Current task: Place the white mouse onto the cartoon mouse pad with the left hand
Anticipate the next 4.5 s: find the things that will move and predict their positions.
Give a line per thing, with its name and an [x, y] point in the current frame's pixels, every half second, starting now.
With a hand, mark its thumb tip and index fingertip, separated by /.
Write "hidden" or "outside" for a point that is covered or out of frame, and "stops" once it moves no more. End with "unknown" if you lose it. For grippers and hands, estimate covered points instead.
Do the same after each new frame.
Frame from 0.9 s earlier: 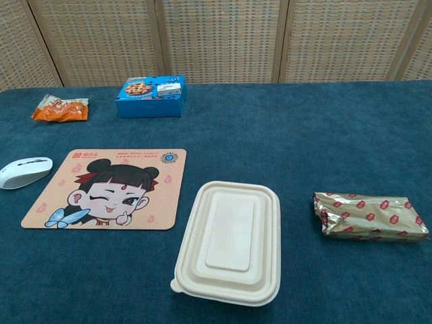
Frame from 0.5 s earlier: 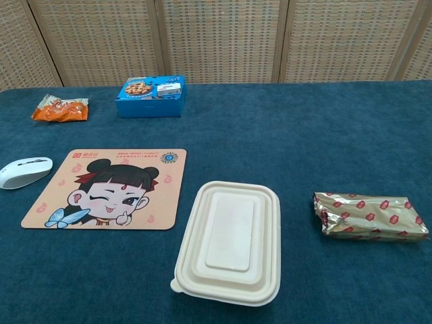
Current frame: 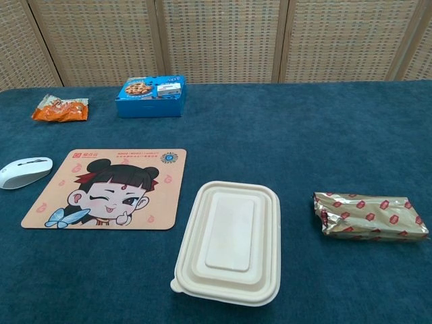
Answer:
white computer mouse: [25, 173] [25, 173] [25, 173] [25, 169] [40, 159] [71, 160] [98, 176] [99, 182] [103, 187] [107, 189]
left robot hand: outside [0, 172]/[13, 127] [21, 187]/[32, 155] [29, 184]/[32, 158] [50, 170]/[45, 148] [83, 169]/[73, 149] [110, 184]/[99, 165] [111, 190]/[100, 172] [115, 187]/[97, 156] [100, 156]/[78, 112]

